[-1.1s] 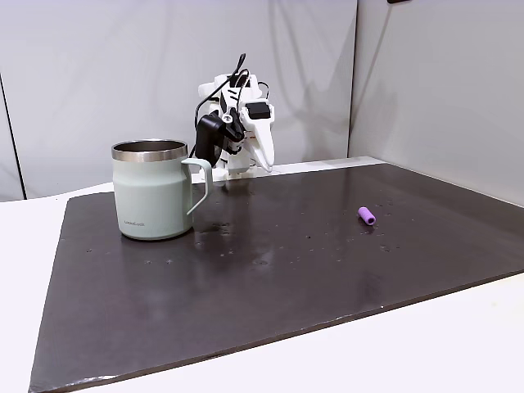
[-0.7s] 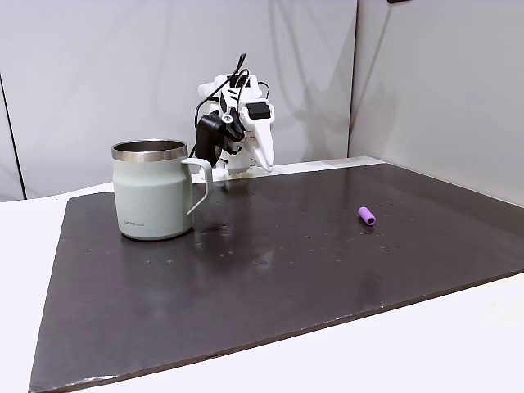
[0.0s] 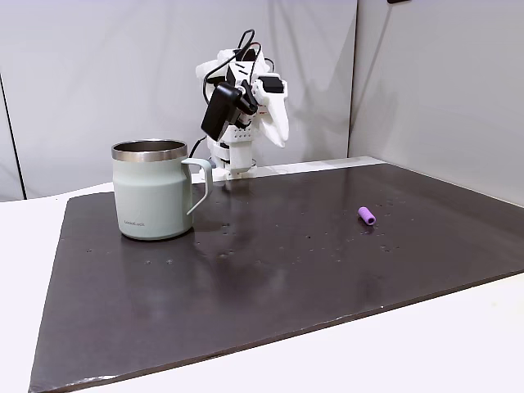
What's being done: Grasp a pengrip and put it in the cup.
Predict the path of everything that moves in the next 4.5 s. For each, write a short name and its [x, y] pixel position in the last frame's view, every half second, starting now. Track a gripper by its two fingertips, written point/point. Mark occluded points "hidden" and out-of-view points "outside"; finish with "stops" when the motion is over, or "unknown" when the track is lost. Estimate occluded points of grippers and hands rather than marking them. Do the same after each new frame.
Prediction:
purple pen grip: [367, 216] [367, 216] [367, 216] [367, 216] [367, 216] [366, 216] [352, 189] [305, 120] [192, 70] [163, 106]
white robot gripper: [282, 147]/[286, 140] [313, 142]/[328, 132] [332, 176]/[359, 172] [341, 191]/[368, 189] [349, 206]/[376, 207] [356, 219]/[379, 221] [345, 192]/[357, 193] [297, 124]/[306, 122] [186, 75]/[185, 68] [158, 108]/[156, 106]

